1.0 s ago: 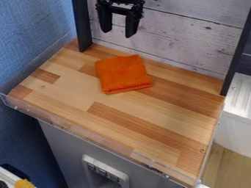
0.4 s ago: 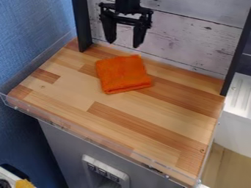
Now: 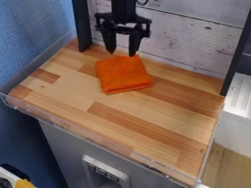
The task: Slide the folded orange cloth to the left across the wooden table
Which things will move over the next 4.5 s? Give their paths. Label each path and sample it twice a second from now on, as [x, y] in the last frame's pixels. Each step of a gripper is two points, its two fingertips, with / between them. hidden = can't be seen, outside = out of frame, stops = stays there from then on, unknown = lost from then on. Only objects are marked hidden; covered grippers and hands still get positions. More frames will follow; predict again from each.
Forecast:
folded orange cloth: [123, 74] [123, 74] [123, 75] [122, 74] [114, 71] [98, 68] [85, 67] [78, 67] [76, 67] [76, 67]
black robot gripper: [111, 53]/[132, 56] [116, 65]/[130, 68] [121, 78]/[128, 79] [122, 83]/[126, 84] [112, 80]/[117, 81] [94, 79]/[98, 80] [79, 75]/[85, 77] [68, 67]/[80, 71] [66, 59]/[83, 65] [68, 52]/[87, 58]

